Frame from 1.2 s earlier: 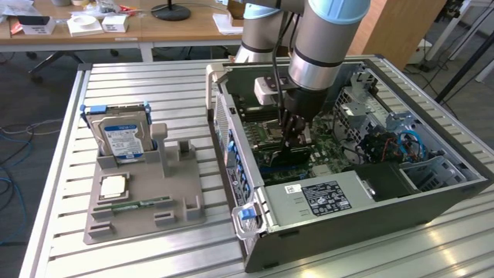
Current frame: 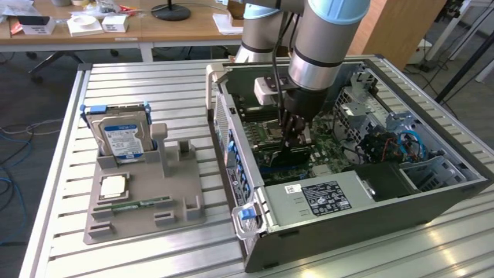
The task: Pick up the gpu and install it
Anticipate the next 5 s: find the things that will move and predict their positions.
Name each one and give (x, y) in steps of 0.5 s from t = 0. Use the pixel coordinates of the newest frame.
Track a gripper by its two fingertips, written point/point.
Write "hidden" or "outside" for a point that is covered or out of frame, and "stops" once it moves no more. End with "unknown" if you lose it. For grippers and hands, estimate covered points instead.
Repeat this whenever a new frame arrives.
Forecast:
gripper: (283, 149)/(283, 149) (283, 149)/(283, 149) (283, 150)/(283, 150) (283, 150)/(283, 150) (283, 149)/(283, 149) (284, 147)/(284, 147) (285, 144)/(285, 144) (286, 140)/(286, 140) (287, 136)/(287, 136) (289, 132)/(289, 132) (290, 129)/(290, 129)

